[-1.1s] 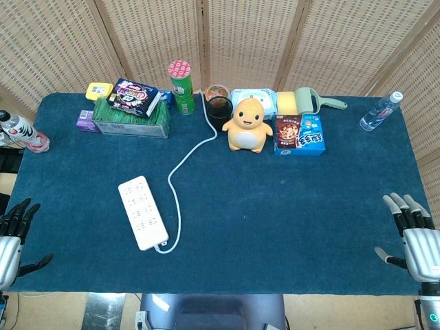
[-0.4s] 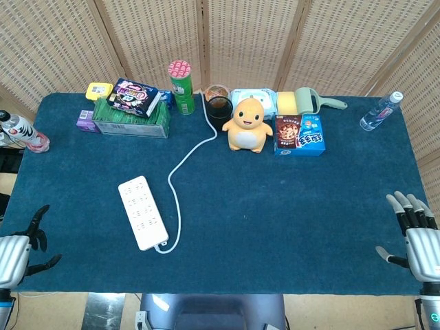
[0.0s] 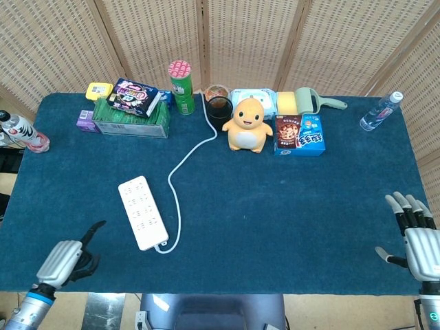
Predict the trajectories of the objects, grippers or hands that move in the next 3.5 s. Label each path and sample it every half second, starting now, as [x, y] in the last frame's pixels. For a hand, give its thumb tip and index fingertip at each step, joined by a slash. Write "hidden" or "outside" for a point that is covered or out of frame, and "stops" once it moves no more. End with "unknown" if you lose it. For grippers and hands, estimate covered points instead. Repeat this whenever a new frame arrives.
left hand: [98, 256]/[105, 221] [130, 260]/[140, 240] [140, 253]/[148, 236] [140, 251]/[148, 234] [142, 250]/[149, 234] [141, 250]/[149, 233] [125, 248]/[130, 223] [89, 252]/[82, 202]

